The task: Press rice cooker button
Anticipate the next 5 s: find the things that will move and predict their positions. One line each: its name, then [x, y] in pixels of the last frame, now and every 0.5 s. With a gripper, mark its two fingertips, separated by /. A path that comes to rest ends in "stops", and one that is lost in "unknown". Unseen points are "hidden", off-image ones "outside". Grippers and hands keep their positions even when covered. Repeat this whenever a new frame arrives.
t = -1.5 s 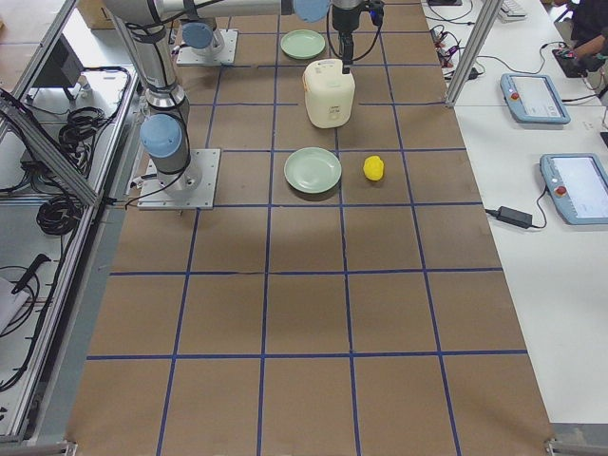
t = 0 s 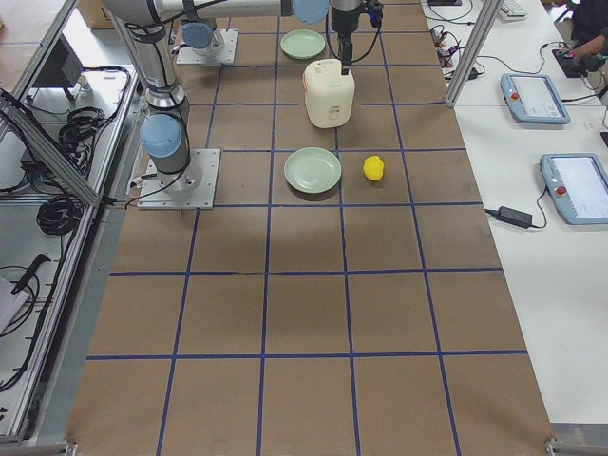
black robot gripper: [345, 75]/[345, 74] [344, 75]/[344, 74] [343, 76]/[343, 75] [341, 77]/[341, 76] [336, 77]/[336, 77] [336, 78]/[336, 77] [338, 78]/[338, 78] [340, 79]/[340, 78] [340, 79]/[340, 78] [338, 81]/[338, 80] [335, 83]/[335, 82]

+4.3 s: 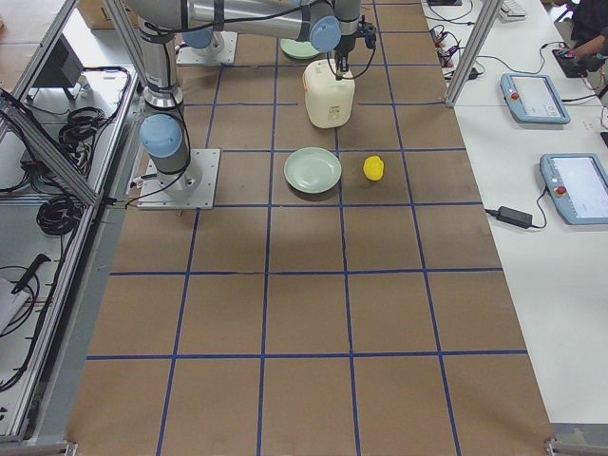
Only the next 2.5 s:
cream rice cooker: [329, 93] [329, 93] [329, 93] [329, 93] [328, 85] [328, 77]
black robot gripper: [339, 80]/[339, 79] [336, 82]/[336, 81] [334, 84]/[334, 83] [333, 85]/[333, 84] [342, 73]/[342, 72] [351, 60]/[351, 59]

